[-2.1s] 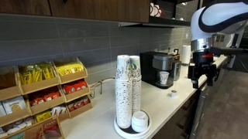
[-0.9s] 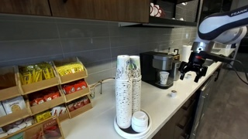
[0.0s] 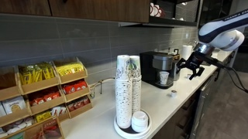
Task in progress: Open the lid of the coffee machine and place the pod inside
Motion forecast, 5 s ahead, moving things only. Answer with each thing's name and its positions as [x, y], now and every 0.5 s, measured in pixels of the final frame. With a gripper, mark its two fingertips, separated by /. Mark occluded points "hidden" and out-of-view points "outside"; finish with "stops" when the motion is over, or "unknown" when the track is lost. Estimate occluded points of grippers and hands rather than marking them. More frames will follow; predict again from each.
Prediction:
black and silver coffee machine lid: [163, 56] [163, 56] [163, 56] [163, 56] [163, 56] [163, 56] [163, 56] [163, 56] [163, 55] [160, 51] [158, 50]
gripper: [190, 79]/[177, 74] [183, 67]/[174, 60] [178, 60]/[171, 52] [176, 59]/[170, 51] [176, 58]/[170, 50] [175, 58]/[170, 50] [173, 58]/[169, 49] [173, 57]/[170, 48] [173, 53]/[170, 45] [172, 45]/[169, 36] [173, 43]/[169, 34]

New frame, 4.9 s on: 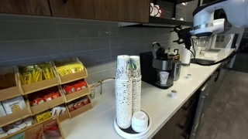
gripper: [173, 41]/[170, 32] [173, 50]/[167, 43] [174, 54]/[167, 48] [172, 63]/[165, 57] [176, 73]/[169, 70] [176, 74]/[169, 71] [176, 74]/[169, 71] [178, 76]/[170, 75] [179, 86]/[171, 87] [178, 89]/[171, 91] [178, 90]/[170, 92]

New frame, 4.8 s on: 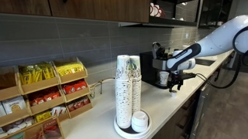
white coffee pod: [174, 93] [174, 93] [174, 93] [174, 93] [174, 89] [176, 81] [176, 75] [176, 68] [174, 58] [170, 57] [167, 56]
gripper: [178, 90]/[171, 92] [178, 90]/[170, 93] [177, 92]/[171, 94] [176, 91]/[172, 92] [176, 88]/[172, 89] [179, 78]/[175, 80] [179, 77]/[175, 79] [178, 64]/[174, 66] [176, 54]/[172, 57] [171, 52]/[167, 54] [169, 53]/[165, 55]

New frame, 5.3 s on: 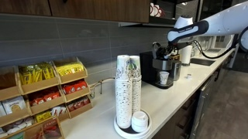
gripper: [169, 53]/[166, 55] [168, 54]/[165, 56] [169, 55]/[165, 57] [169, 55]/[165, 58] [171, 53]/[164, 56] [174, 54]/[167, 57] [175, 55]/[168, 58] [175, 56]/[169, 59] [174, 54]/[168, 58] [175, 53]/[168, 57] [179, 53]/[171, 57]

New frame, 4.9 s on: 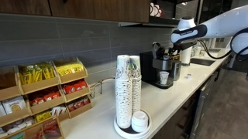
gripper: [178, 53]/[171, 56] [178, 56]/[171, 59] [177, 56]/[170, 60] [176, 56]/[169, 59] [177, 55]/[170, 58] [176, 52]/[169, 55] [173, 51]/[166, 54] [172, 53]/[165, 56] [173, 53]/[165, 56] [174, 53]/[167, 56] [177, 55]/[169, 58]

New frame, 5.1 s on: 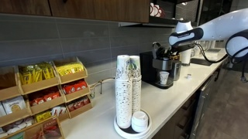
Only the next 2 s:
gripper: [177, 55]/[169, 58] [177, 55]/[169, 58] [178, 48]/[171, 51] [180, 44]/[175, 47] [185, 46]/[180, 48]

